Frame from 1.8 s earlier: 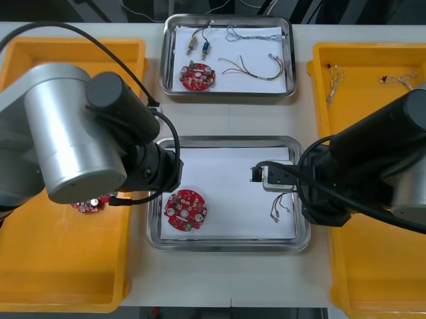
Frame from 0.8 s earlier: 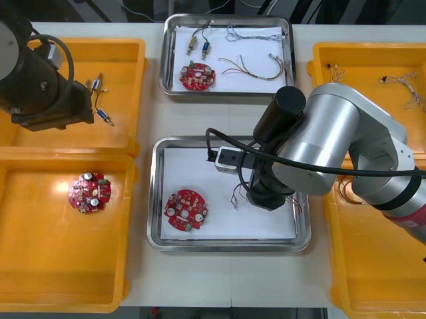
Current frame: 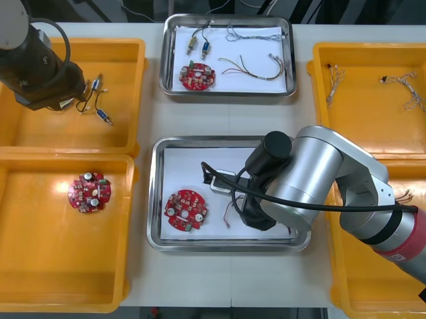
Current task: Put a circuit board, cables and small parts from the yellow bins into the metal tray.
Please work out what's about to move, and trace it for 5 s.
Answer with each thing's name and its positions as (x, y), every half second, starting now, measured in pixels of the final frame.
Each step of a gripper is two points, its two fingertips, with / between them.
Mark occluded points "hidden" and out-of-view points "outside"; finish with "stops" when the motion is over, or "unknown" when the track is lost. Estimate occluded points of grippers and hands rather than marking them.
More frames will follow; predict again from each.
blue solenoid with black lead: (102, 111) (102, 111) (102, 111) (102, 111) (102, 111) (102, 111) (95, 103) (87, 92) (130, 109) (172, 127) (182, 149)
left gripper: (56, 109)/(83, 100) (71, 113)/(96, 103) (85, 116)/(105, 107) (95, 119)/(111, 112) (101, 118)/(109, 115) (101, 118)/(108, 115) (92, 110)/(100, 106) (84, 98)/(93, 95) (126, 116)/(135, 114) (168, 134)/(176, 134) (177, 154)/(185, 154)
right gripper: (252, 201)/(249, 207) (257, 197)/(250, 212) (276, 182)/(266, 203) (314, 150)/(304, 172) (386, 123)/(373, 142) (422, 114)/(410, 131) outside outside outside (421, 80)/(411, 98) (415, 83)/(407, 100)

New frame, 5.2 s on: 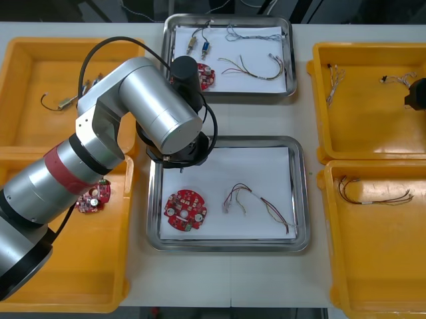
white cable with black connector: (407, 88) (407, 88) (407, 88) (407, 88) (407, 88) (406, 88) (402, 89) (393, 94) (386, 103) (379, 112) (373, 118)
left gripper: (178, 159)/(186, 159) (176, 163)/(184, 163) (172, 163)/(193, 165) (156, 151)/(183, 150) (119, 124)/(148, 120) (78, 98)/(107, 94) (50, 91)/(78, 91) (38, 83)/(63, 90) (42, 92)/(61, 96) (50, 100)/(64, 101) (56, 105)/(67, 105)
right gripper: (413, 85)/(405, 102) (412, 91)/(404, 108) (406, 92)/(398, 108) (400, 93)/(391, 106) (398, 98)/(392, 108) (397, 103)/(393, 110) (396, 104)/(392, 110) (395, 99)/(393, 106) (399, 102)/(397, 108) (392, 111)/(390, 118) (385, 119)/(383, 127)

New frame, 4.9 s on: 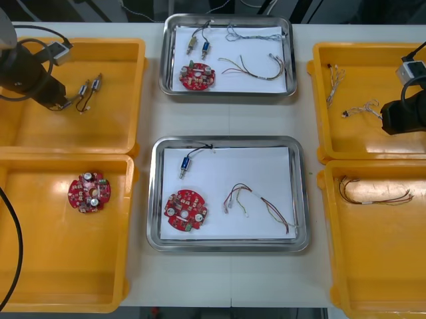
gold solenoid with black lead: (61, 104) (62, 104) (63, 105) (64, 106) (64, 106) (63, 104) (62, 101) (62, 100) (60, 101) (48, 96) (40, 95)
left gripper: (56, 105)/(67, 104) (57, 106)/(67, 105) (59, 107)/(68, 106) (60, 108)/(69, 107) (60, 109)/(70, 107) (60, 108)/(68, 107) (58, 106)/(64, 107) (56, 106)/(62, 106) (52, 102)/(59, 102) (39, 90)/(48, 90) (31, 86)/(40, 85)
right gripper: (385, 120)/(383, 128) (386, 112)/(382, 123) (387, 104)/(380, 118) (387, 98)/(378, 114) (383, 101)/(375, 117) (379, 106)/(373, 121) (378, 111)/(370, 124) (374, 110)/(367, 122) (370, 111)/(363, 122) (368, 112)/(361, 122) (367, 114)/(361, 124)

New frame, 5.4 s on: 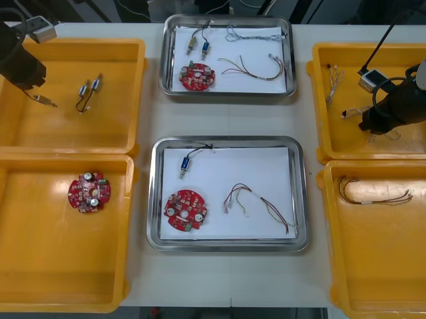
gold solenoid with black lead: (39, 98) (45, 108) (50, 113) stops
white cable with black connector: (372, 120) (372, 120) (371, 120) (372, 121) (379, 120) (396, 117) (413, 114) (409, 111) (366, 125) (304, 146) (269, 165)
left gripper: (30, 88)/(39, 86) (36, 105)/(43, 104) (43, 114)/(50, 112) (44, 116)/(55, 113) (41, 116)/(55, 112) (34, 113)/(50, 111) (27, 111)/(44, 110) (31, 111)/(49, 111) (44, 116)/(58, 114) (49, 118)/(61, 118) (50, 116)/(59, 120)
right gripper: (366, 116)/(360, 127) (365, 117)/(359, 127) (366, 118)/(363, 124) (368, 117)/(365, 123) (369, 117)/(366, 122) outside outside (404, 100)/(401, 106) (367, 115)/(364, 120) (304, 139)/(300, 145) (267, 160)/(264, 165)

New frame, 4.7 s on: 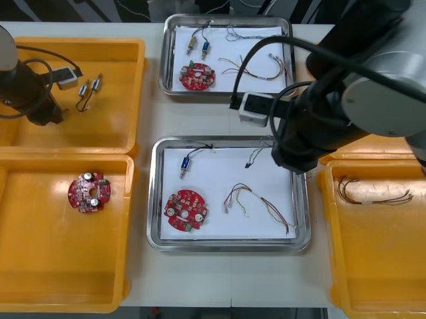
gold solenoid with black lead: (50, 115) (50, 114) (50, 114) (44, 112) (34, 106) (26, 96) (31, 90) (85, 95) (142, 111) (183, 140) (190, 158)
white cable with black connector: (278, 154) (263, 172) (256, 172) (254, 168) (254, 170) stops
left gripper: (49, 117)/(61, 120) (51, 116)/(58, 119) (51, 115)/(57, 119) (45, 113)/(52, 117) (38, 105)/(45, 109) (32, 95)/(39, 98) (39, 87)/(46, 91) (92, 92)/(99, 95) (147, 107)/(155, 110) (187, 134)/(194, 137) (193, 153)/(200, 156)
right gripper: (278, 149)/(275, 154) (260, 167)/(256, 172) (251, 169)/(247, 173) (249, 166)/(245, 171) (250, 166)/(246, 173) (254, 164)/(248, 175) (263, 159)/(255, 173) (292, 141)/(283, 157) (343, 127)/(332, 146) (393, 124)/(379, 144) outside

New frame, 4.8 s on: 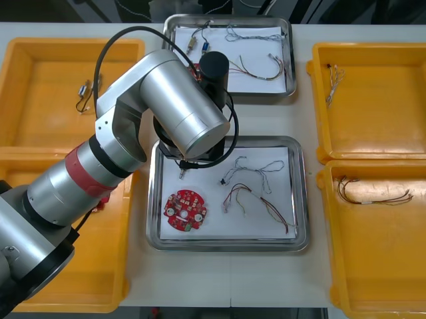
gold solenoid with black lead: (189, 154) (190, 165) (192, 170) stops
left gripper: (192, 148)/(200, 151) (193, 161)/(200, 163) (193, 166)/(201, 168) (193, 167)/(201, 169) (188, 166)/(208, 170) (186, 159)/(210, 161) (143, 129)/(170, 127) (91, 111)/(120, 107) (57, 116)/(87, 112) (37, 131)/(68, 128) (20, 161)/(50, 157)

